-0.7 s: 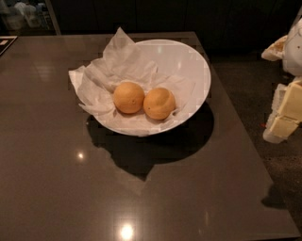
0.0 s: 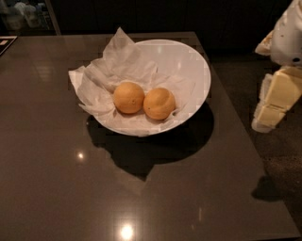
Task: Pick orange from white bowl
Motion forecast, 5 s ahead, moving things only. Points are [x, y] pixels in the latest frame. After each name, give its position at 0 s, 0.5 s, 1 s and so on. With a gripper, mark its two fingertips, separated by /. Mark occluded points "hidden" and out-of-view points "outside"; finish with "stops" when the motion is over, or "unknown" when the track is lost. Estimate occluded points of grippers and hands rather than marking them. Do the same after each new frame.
robot gripper with yellow fingers: [260, 128]/[258, 51] [230, 109]/[231, 45] [219, 103]/[221, 43] [201, 112]/[203, 59] [189, 117]/[190, 68] [180, 117]/[182, 74] [174, 113]/[176, 76] [170, 109]/[171, 78] [167, 111]/[168, 81] [164, 114]/[165, 84] [160, 117]/[162, 88]

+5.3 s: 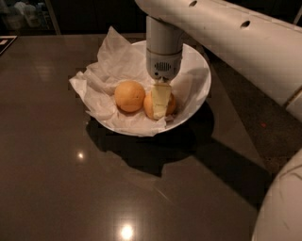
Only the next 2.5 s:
orange: [159, 104] [161, 104] [164, 102] [170, 93] [175, 85] [179, 79]
robot gripper with yellow fingers: [159, 118]/[161, 90] [160, 118]/[162, 93] [163, 117]/[165, 91] [172, 112]/[171, 77] [181, 107]/[178, 62] [186, 104]/[182, 53]

